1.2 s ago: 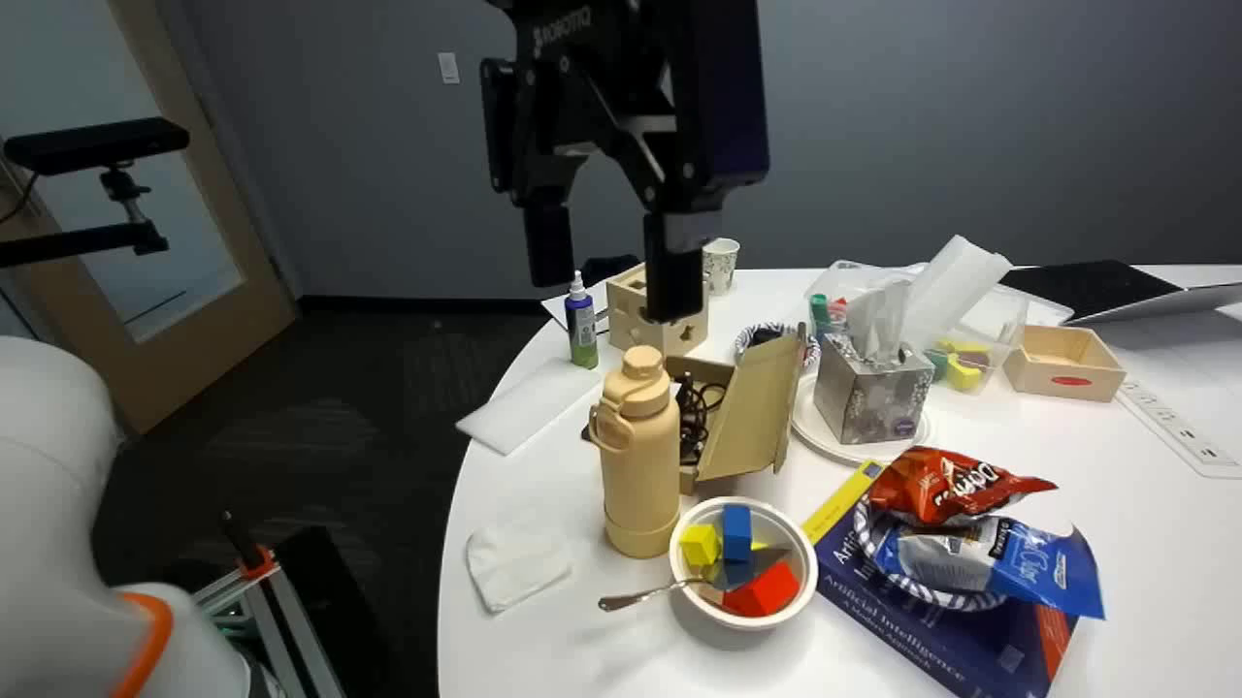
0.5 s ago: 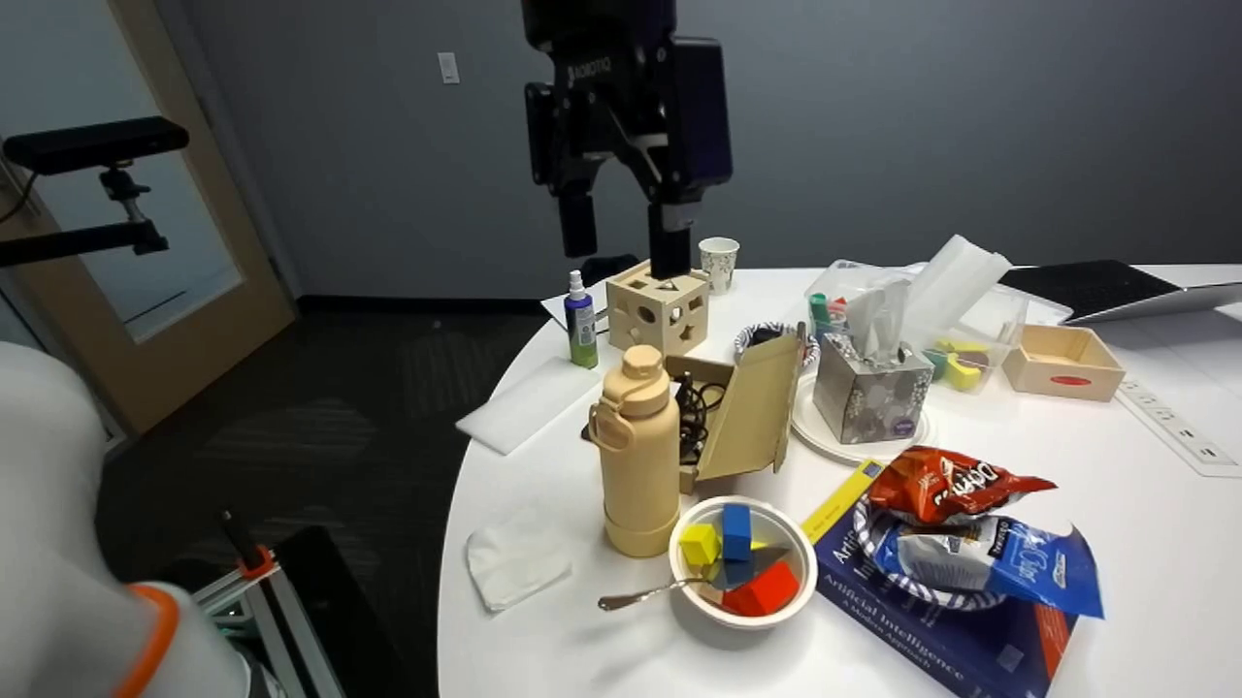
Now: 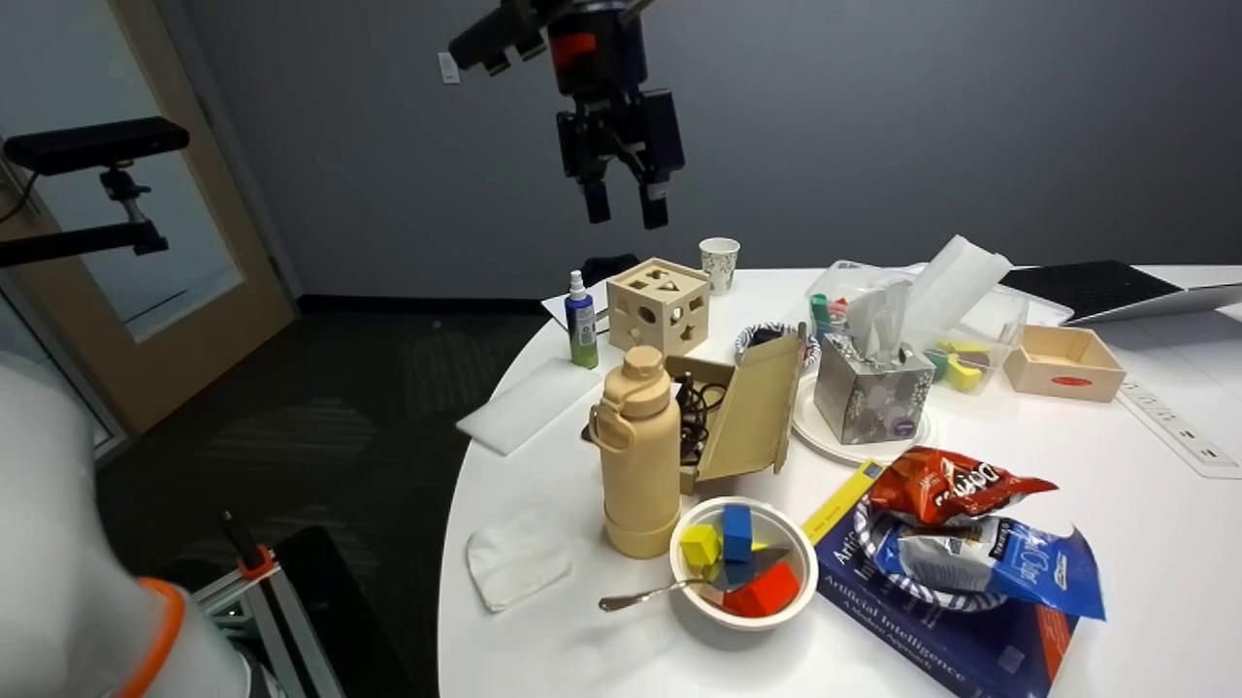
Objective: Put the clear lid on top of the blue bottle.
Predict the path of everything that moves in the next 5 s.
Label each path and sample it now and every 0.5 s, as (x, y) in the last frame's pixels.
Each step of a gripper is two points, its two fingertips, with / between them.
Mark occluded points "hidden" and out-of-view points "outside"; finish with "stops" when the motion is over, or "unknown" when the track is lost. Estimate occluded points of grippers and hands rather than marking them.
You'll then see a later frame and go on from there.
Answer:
gripper: (655, 230)/(603, 225) (663, 265)/(620, 255) (629, 297)/(594, 283) (626, 343)/(596, 324) (630, 367)/(604, 343) (619, 371)/(600, 347) (631, 384)/(614, 360) (641, 380)/(625, 356) (635, 383)/(620, 358) (633, 388)/(619, 363) (630, 387)/(622, 373)

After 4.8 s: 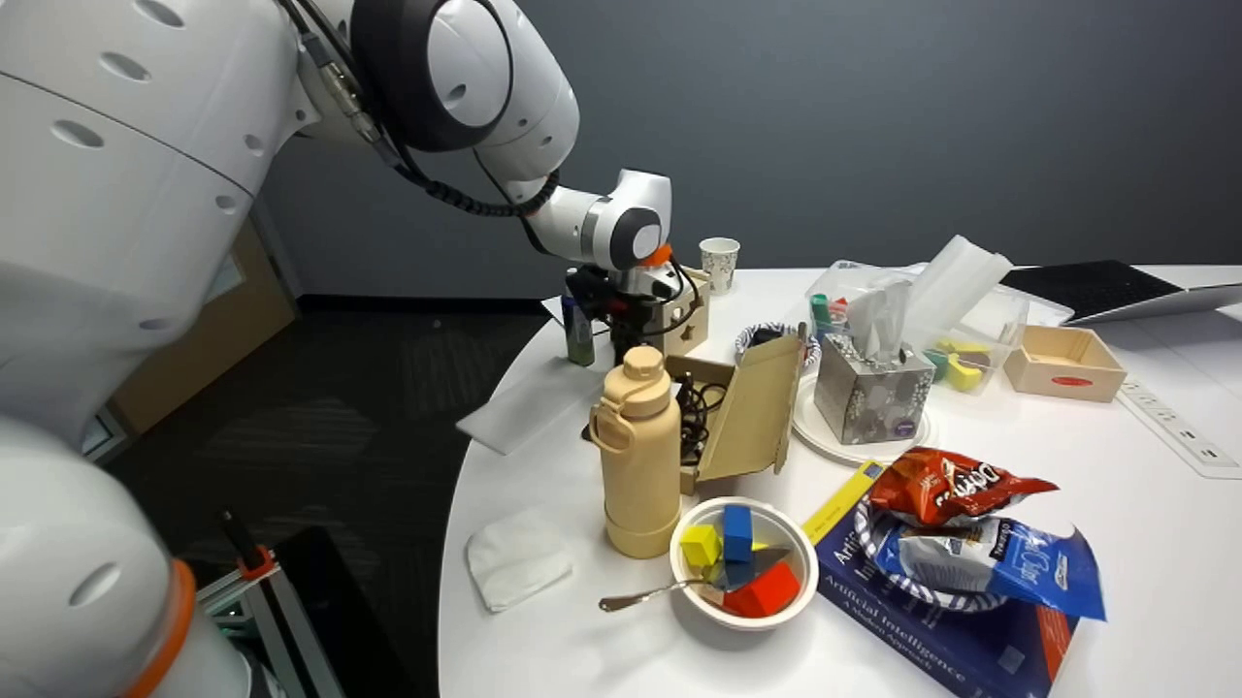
small clear plastic lid: hidden hidden hidden hidden (598, 251) (568, 239) (570, 247) (571, 254) (566, 256) stops
gripper: (631, 388)/(620, 369) (629, 381)/(625, 375) (630, 374)/(627, 368) (628, 319)/(624, 314) (586, 248)/(581, 244) (560, 246)/(555, 243) (567, 258)/(561, 255) (568, 256)/(561, 253) (562, 259)/(556, 256) stops

